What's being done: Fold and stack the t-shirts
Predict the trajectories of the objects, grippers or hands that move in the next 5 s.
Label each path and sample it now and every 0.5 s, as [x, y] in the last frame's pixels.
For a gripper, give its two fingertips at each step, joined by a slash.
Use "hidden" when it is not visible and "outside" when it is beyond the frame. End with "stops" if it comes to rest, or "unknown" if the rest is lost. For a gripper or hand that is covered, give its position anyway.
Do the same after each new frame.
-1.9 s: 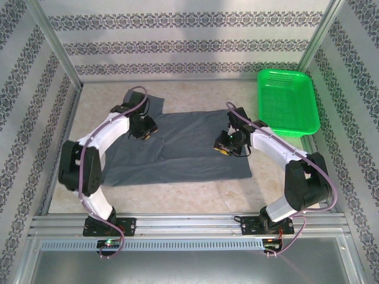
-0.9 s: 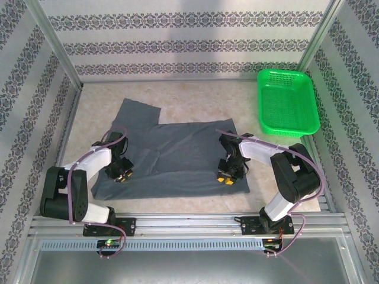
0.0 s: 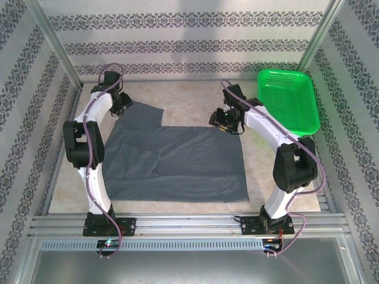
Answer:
dark gray t-shirt: [167, 160] [167, 160] [167, 160] [167, 160] [167, 160] [167, 160] [167, 160] [168, 165] [169, 172] [168, 175] [169, 176]
robot's left gripper: [122, 110]/[128, 105] [119, 106]/[128, 100] [124, 105]/[132, 100] [130, 105]/[130, 105] [131, 107]/[131, 107] [133, 109]/[133, 109] [130, 107]/[130, 107] [115, 123]/[115, 123] [89, 145]/[89, 145] [92, 169]/[92, 168] [96, 176]/[96, 176]
robot's right gripper: [212, 124]/[220, 128] [213, 122]/[221, 126] [213, 126]/[221, 129] [217, 127]/[225, 131] [231, 122]/[238, 126] [233, 125]/[238, 127] [235, 125]/[235, 125] [239, 128]/[239, 129] [242, 152]/[242, 152] [242, 162]/[243, 162] [243, 170]/[244, 170]

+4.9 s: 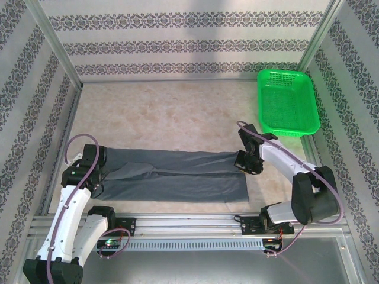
dark gray t-shirt: [169, 176] [169, 176] [169, 174] [169, 162] [170, 151] [171, 143] stops
robot's left gripper: [96, 176]/[96, 175] [97, 178]/[98, 176] [105, 159]/[109, 155] [126, 160]/[128, 158] [127, 135]/[129, 131] [132, 130]/[138, 126] [137, 139]/[142, 136] [139, 134]/[139, 134] [149, 142]/[149, 142] [159, 160]/[163, 157] [142, 151]/[147, 147]
robot's right gripper: [243, 170]/[244, 170] [242, 173]/[248, 176] [234, 164]/[236, 165] [230, 163]/[233, 166] [223, 126]/[228, 130] [205, 124]/[214, 128] [202, 124]/[210, 130] [202, 127]/[210, 132] [203, 127]/[211, 133] [204, 129]/[211, 134] [202, 130]/[210, 136]

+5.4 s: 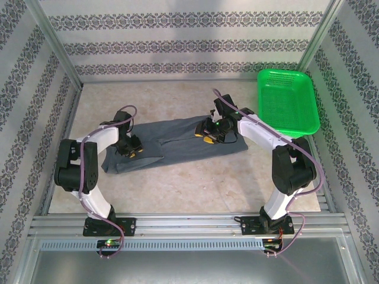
dark gray t-shirt: [171, 143] [171, 142] [171, 141] [174, 141] [181, 144] [188, 148] [188, 148] [188, 147] [188, 144] [186, 130] [185, 122]
robot's left gripper: [135, 154]/[140, 151] [125, 161]/[131, 155] [135, 171]/[138, 165] [133, 133]/[137, 128] [158, 107]/[162, 101] [163, 108]/[174, 101] [157, 182]/[164, 179] [166, 202]/[173, 198] [173, 195]/[173, 195] [165, 157]/[165, 157] [167, 123]/[169, 119]
robot's right gripper: [197, 135]/[204, 139] [221, 131]/[227, 135] [223, 119]/[228, 121] [231, 155]/[238, 156] [203, 190]/[211, 193] [202, 168]/[212, 175] [219, 189]/[228, 192] [213, 196]/[221, 199] [216, 197]/[217, 197] [208, 156]/[208, 157] [205, 124]/[205, 124]

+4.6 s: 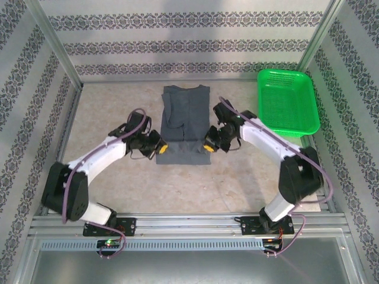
dark gray t-shirt: [185, 126] [185, 121] [185, 121] [185, 121] [185, 122] [187, 113] [187, 107] [184, 133] [182, 137] [180, 124] [180, 116]
robot's left gripper: [166, 148]/[166, 148] [166, 122]/[170, 115] [152, 143]/[158, 135] [151, 150]/[159, 142] [157, 157]/[164, 150] [165, 142]/[165, 142] [163, 106]/[163, 106] [165, 174]/[165, 174] [162, 176]/[162, 176] [158, 129]/[158, 129] [152, 105]/[155, 96]
robot's right gripper: [207, 148]/[207, 148] [202, 119]/[207, 124] [212, 127]/[221, 133] [204, 150]/[212, 156] [199, 151]/[206, 157] [205, 145]/[205, 146] [206, 95]/[206, 95] [212, 168]/[212, 168] [210, 168]/[211, 168] [202, 118]/[203, 118] [198, 97]/[203, 103]

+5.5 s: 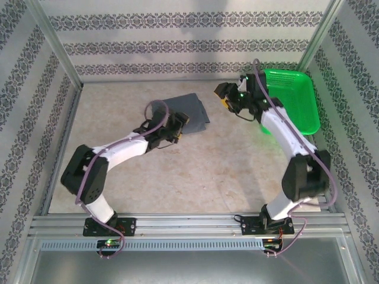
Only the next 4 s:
dark gray t-shirt: [180, 116] [179, 114] [143, 104] [105, 100] stops
robot's left gripper: [180, 131]/[186, 119] [185, 131]/[186, 123] [148, 116]/[148, 115] [107, 110]/[107, 110] [99, 113]/[102, 106] [100, 103]/[111, 86] [98, 146]/[120, 139] [99, 144]/[119, 138] [106, 134]/[126, 132]
robot's right gripper: [215, 92]/[221, 101] [220, 113]/[225, 121] [221, 116]/[227, 124] [218, 120]/[224, 128] [216, 123]/[222, 130] [216, 102]/[227, 115] [244, 130]/[266, 134] [247, 131]/[268, 132] [249, 129]/[270, 131]

